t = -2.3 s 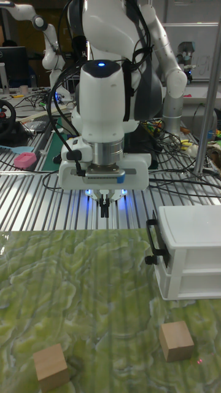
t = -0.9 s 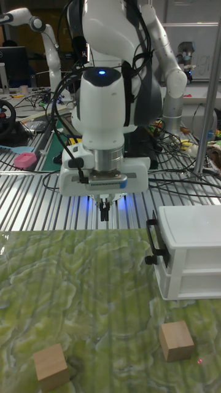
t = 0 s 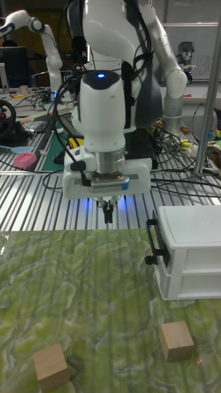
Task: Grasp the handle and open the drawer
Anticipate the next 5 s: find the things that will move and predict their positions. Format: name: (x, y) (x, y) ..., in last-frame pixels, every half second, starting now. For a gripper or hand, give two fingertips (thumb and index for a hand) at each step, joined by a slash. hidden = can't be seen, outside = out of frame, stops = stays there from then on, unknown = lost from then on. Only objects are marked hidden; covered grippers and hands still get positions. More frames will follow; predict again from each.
robot gripper: (107, 223)/(111, 222) (111, 226)/(115, 226) (117, 230)/(121, 230) (120, 233)/(124, 232) (120, 232)/(124, 232) (120, 232)/(124, 232) (121, 232)/(125, 232) (128, 232)/(132, 232) (134, 233)/(138, 233) (138, 234)/(145, 233) (130, 234)/(153, 232)

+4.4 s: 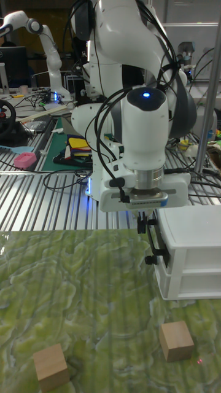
robot gripper: (139, 233)/(144, 233) (132, 234)/(152, 233) (124, 234)/(160, 232) (126, 234)/(162, 233) (127, 235)/(164, 234) (127, 235)/(164, 235) (123, 236)/(160, 237) (121, 238)/(158, 238) (121, 239)/(157, 239) (120, 242)/(156, 242) (120, 244)/(155, 244)

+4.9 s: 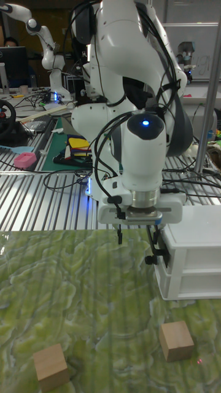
white plastic drawer with black handle: (200, 239) (199, 240) (198, 240) (193, 240) (187, 240) (179, 241) (170, 241) (161, 242) (152, 242) (146, 243) (148, 243)
robot gripper: (120, 244)/(155, 244) (118, 246)/(153, 247) (117, 248)/(152, 249) (112, 249)/(147, 250) (106, 251)/(141, 251) (97, 253)/(132, 252) (88, 255)/(123, 253) (78, 256)/(113, 254) (68, 256)/(104, 254) (63, 256)/(99, 255) (67, 255)/(104, 253)
human hand: outside outside outside outside (202, 37)/(200, 42) (195, 78)/(192, 84) (189, 111)/(186, 117) outside outside outside outside

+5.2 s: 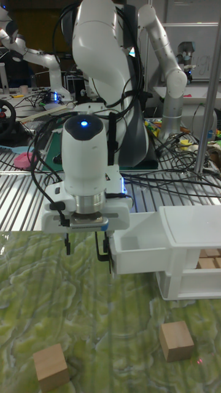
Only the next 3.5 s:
robot gripper: (68, 255)/(105, 252) (66, 241)/(104, 239) (65, 232)/(103, 229) (71, 227)/(102, 224) (77, 221)/(101, 219) (83, 215)/(100, 214) (89, 210)/(99, 209) (94, 205)/(98, 205)

